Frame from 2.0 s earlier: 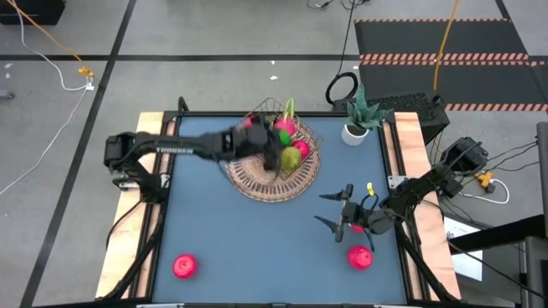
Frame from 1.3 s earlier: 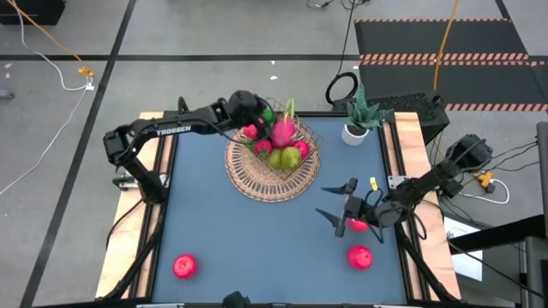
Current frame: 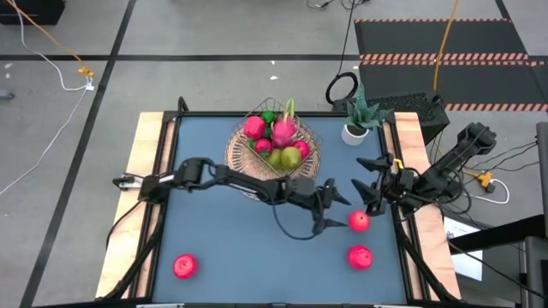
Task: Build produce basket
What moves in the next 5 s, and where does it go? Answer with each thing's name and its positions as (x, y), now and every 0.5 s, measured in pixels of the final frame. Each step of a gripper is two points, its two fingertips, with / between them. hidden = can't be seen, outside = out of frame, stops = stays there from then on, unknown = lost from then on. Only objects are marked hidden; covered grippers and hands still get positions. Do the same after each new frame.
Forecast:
red apple: (359, 221) (359, 221) (359, 220) (353, 204) (347, 187) (331, 157) (315, 135) (303, 138) (299, 142) hidden (297, 139)
robot's left gripper: (351, 204)/(346, 225) (365, 207)/(361, 229) (360, 210)/(356, 231) (360, 212)/(357, 228) (355, 188)/(352, 206) (317, 141)/(319, 157) (308, 120)/(311, 137) (297, 126)/(300, 142) (295, 130)/(299, 148) (322, 141)/(322, 164) (335, 186)/(331, 209)
robot's right gripper: (355, 181)/(359, 161) (352, 184)/(355, 164) (351, 184)/(355, 165) (351, 184)/(355, 165) (351, 187)/(354, 167) (358, 203)/(356, 180) (353, 200)/(353, 177) (351, 199)/(353, 177) (351, 199)/(353, 177) (350, 196)/(353, 175) (352, 202)/(353, 179)

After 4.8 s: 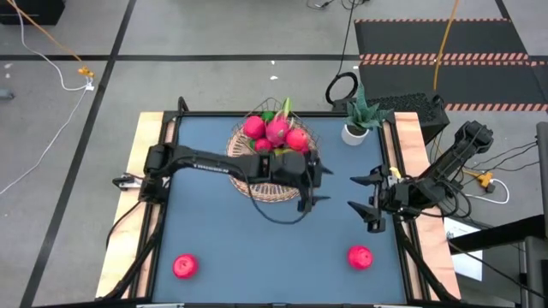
red pomegranate: (360, 258) (360, 258) (360, 258) (360, 258) (360, 262) (361, 261) (361, 258) (362, 237) (353, 210) (337, 181) (320, 153)
robot's left gripper: (333, 172)/(331, 195) (338, 202)/(334, 225) (353, 229)/(344, 250) (369, 250)/(358, 270) (364, 253)/(355, 273) (363, 254)/(356, 268) (363, 252)/(357, 266) (366, 230)/(360, 244) (362, 202)/(357, 217) (352, 177)/(349, 194) (319, 137)/(321, 153)
robot's right gripper: (352, 201)/(353, 179) (351, 199)/(352, 177) (350, 202)/(350, 179) (346, 199)/(347, 177) (345, 197)/(346, 176) (345, 198)/(346, 176) (345, 198)/(346, 176) (356, 201)/(356, 178) (367, 210)/(364, 186) stops

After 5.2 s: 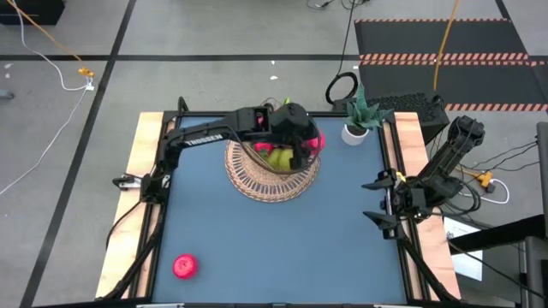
red pomegranate: (313, 141) (295, 146) (278, 144) stops
red pomegranate: (185, 266) (185, 266) (185, 266) (185, 266) (185, 266) (184, 266) (188, 259) (211, 217) (243, 139) (261, 108) (262, 108)
robot's left gripper: (312, 131)/(315, 146) (290, 133)/(293, 147) (278, 131)/(283, 150) (240, 140)/(249, 162) (191, 225)/(200, 246) (179, 253)/(188, 273) (182, 253)/(190, 270) (208, 225)/(215, 238) (240, 136)/(249, 151) (256, 103)/(266, 114) (254, 102)/(268, 116)
robot's right gripper: (369, 212)/(366, 187) (363, 205)/(364, 181) (356, 197)/(358, 175) (353, 199)/(355, 177) (346, 208)/(347, 186) (344, 208)/(345, 186) (344, 208)/(345, 187) (343, 208)/(344, 187) (342, 204)/(344, 184) (339, 202)/(342, 182) (339, 198)/(342, 179)

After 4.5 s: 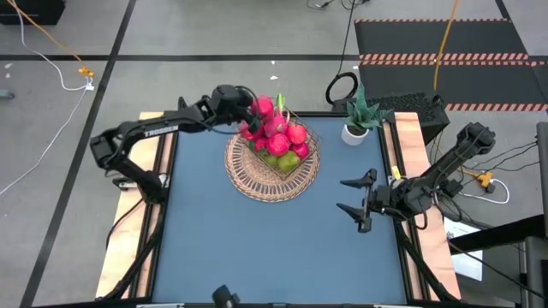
robot's left gripper: (256, 103)/(266, 114) (254, 102)/(268, 116) (259, 104)/(271, 121) (268, 130)/(277, 153) (243, 137)/(254, 157) (231, 151)/(231, 152) (220, 156)/(220, 156) (223, 172)/(223, 172) (220, 172)/(220, 172) (216, 174)/(216, 174) (215, 178)/(215, 179)
robot's right gripper: (339, 202)/(342, 182) (339, 198)/(342, 179) (339, 198)/(342, 179) (337, 204)/(340, 184) (348, 207)/(348, 193) (355, 193)/(355, 193) (354, 198)/(354, 198) (348, 191)/(348, 191) (345, 184)/(345, 184) (344, 187)/(344, 187) (343, 176)/(343, 176)

